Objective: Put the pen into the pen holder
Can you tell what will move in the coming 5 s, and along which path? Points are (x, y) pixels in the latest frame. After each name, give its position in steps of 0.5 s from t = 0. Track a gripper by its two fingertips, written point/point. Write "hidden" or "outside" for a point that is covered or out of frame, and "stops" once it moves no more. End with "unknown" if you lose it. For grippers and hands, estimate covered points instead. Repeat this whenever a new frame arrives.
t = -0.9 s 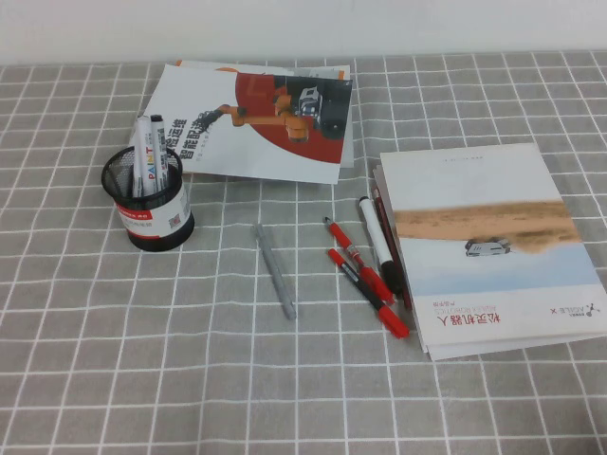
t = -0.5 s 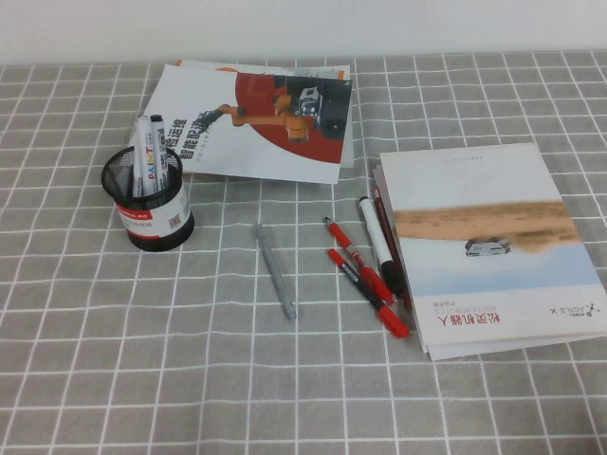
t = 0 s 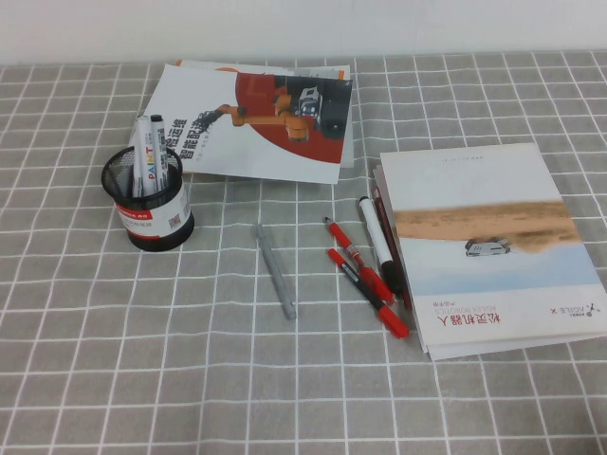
grey pen: (276, 271) (276, 271) (276, 271) (276, 271) (276, 271) (276, 271) (276, 271) (276, 271) (276, 271) (272, 271) (227, 237)
robot's right gripper: outside outside outside outside (562, 250)/(562, 250) (459, 234)/(459, 234) (342, 224)/(342, 224) (279, 270)/(288, 264) (273, 285)/(293, 272) (280, 285)/(284, 282) (236, 245)/(240, 244)

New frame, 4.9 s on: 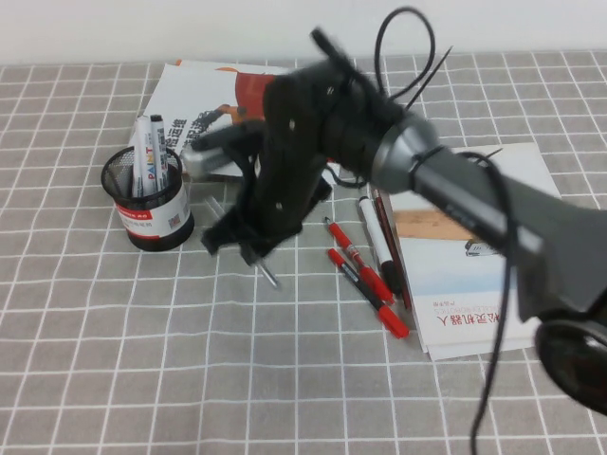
grey pen: (243, 243) (162, 215) (153, 200) (144, 184) (139, 186) (136, 198) (135, 203) stops
robot's right gripper: (252, 257)/(256, 255) (172, 237)/(176, 235) (117, 112)/(121, 109) (125, 104)/(133, 101) (114, 125)/(133, 118) (178, 116)/(178, 116) (346, 207)/(346, 207) (511, 263)/(511, 263) outside outside outside

